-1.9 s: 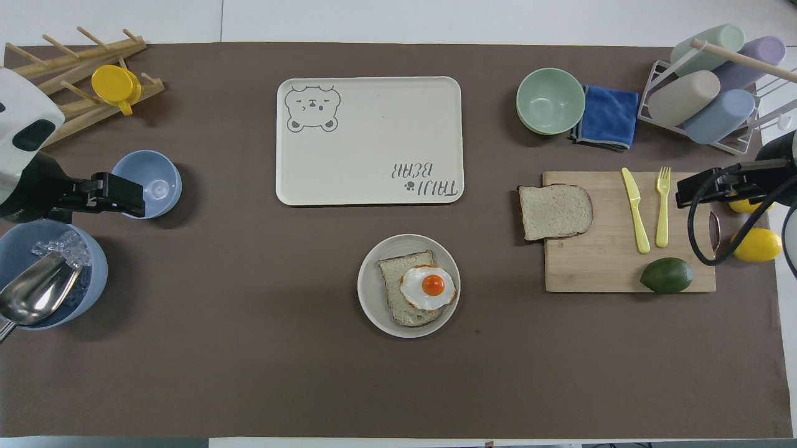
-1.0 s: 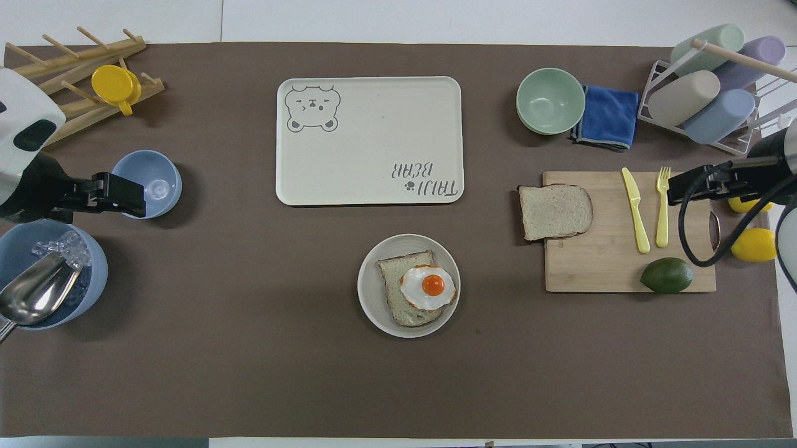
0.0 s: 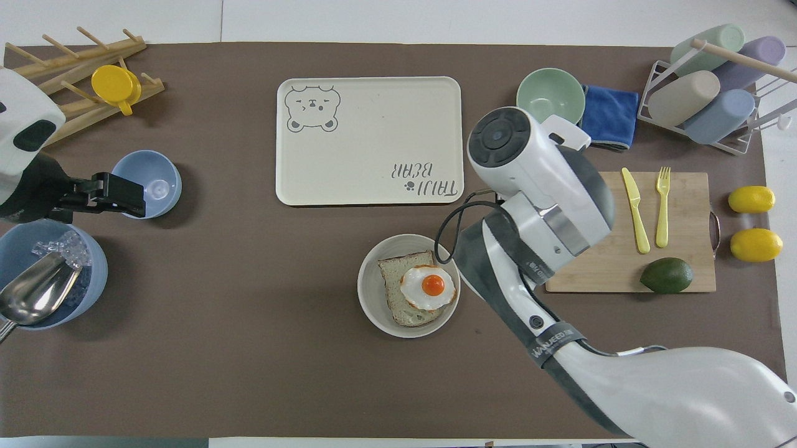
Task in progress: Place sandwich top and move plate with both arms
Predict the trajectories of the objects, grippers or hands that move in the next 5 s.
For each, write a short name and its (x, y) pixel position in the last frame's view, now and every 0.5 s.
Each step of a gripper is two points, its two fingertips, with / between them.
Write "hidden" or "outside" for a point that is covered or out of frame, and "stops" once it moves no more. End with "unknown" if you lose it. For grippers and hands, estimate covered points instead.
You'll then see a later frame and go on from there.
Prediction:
plain bread slice: hidden (555, 212) (555, 212) (555, 212) (555, 211) (553, 209) (521, 217) (479, 228) (441, 251) (418, 273) (416, 281)
robot's right gripper: (577, 199)/(526, 205) (541, 205)/(496, 214) (547, 210)/(503, 218) (554, 213)/(511, 222) (555, 216)/(523, 223) (547, 216)/(540, 218) (521, 222)/(516, 223) (475, 238)/(469, 239) (436, 269)/(430, 271) (432, 284)/(427, 285) (418, 287)/(413, 287)

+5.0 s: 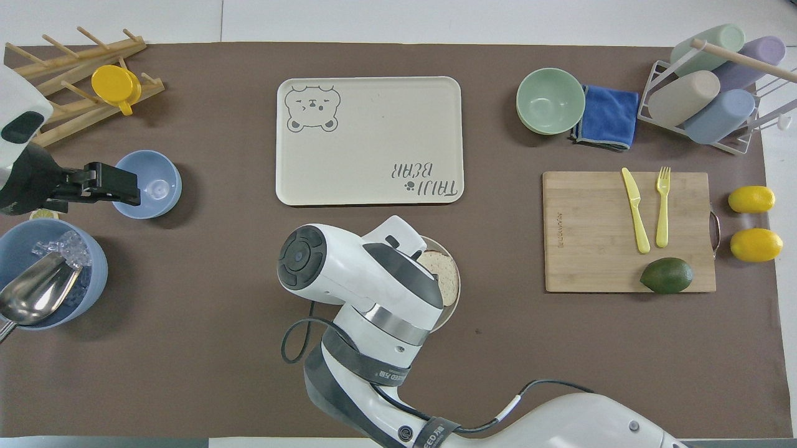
robot's left gripper: (132, 195)/(62, 203) (139, 196)/(72, 204) (145, 199)/(79, 207) (223, 217)/(167, 221) (325, 256)/(276, 258) (364, 284)/(319, 288) (368, 287)/(333, 292) (367, 286)/(340, 290) (373, 287)/(351, 290) (368, 286)/(360, 287) (367, 284)/(363, 285)
robot's right gripper: (419, 286)/(414, 286) (402, 288)/(375, 287) (417, 271)/(367, 265) (533, 227)/(474, 224) (681, 204)/(615, 200) (698, 210)/(631, 207) (721, 208)/(654, 204) (745, 203)/(677, 200) (756, 203)/(688, 200) stops

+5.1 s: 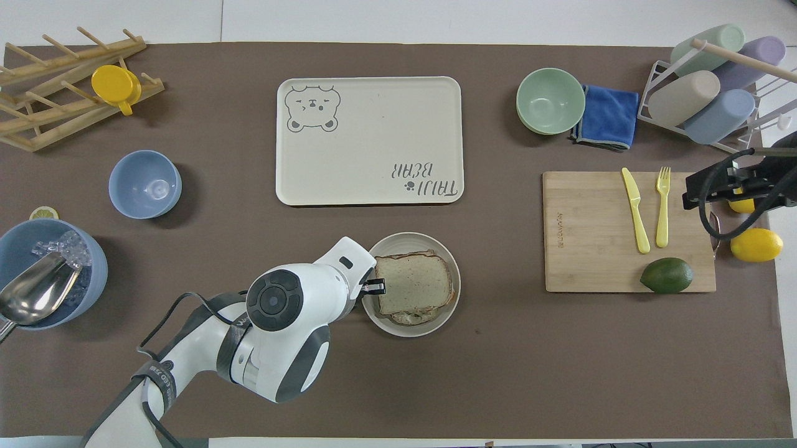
plain bread slice: (412, 283) (406, 255) (399, 221) (396, 170) (396, 147) (378, 121) (373, 131) (372, 137) stops
round white plate: (410, 284) (400, 260) (395, 227) (394, 177) (395, 155) (378, 127) (372, 136) stops
bread slice with fried egg: (415, 287) (407, 263) (402, 231) (400, 181) (400, 159) (383, 131) (377, 139) (376, 145) stops
robot's left gripper: (367, 284)/(363, 284) (359, 267)/(356, 267) (346, 230)/(343, 231) (343, 185)/(340, 186) (339, 149)/(336, 150) (331, 135)/(328, 137) (330, 147)/(328, 148) (331, 151)/(318, 156) (326, 141)/(288, 153) (309, 128)/(269, 142) (251, 130)/(203, 141)

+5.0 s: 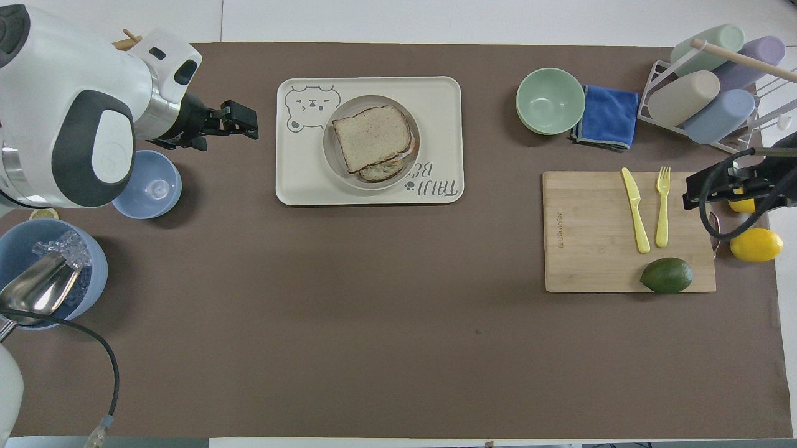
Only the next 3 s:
robot's left gripper: (254, 129)/(207, 141) (204, 157)/(144, 164) (169, 194)/(101, 198) (152, 205)/(81, 206) (144, 216)/(73, 215) (153, 213)/(83, 213) (148, 209)/(79, 209)

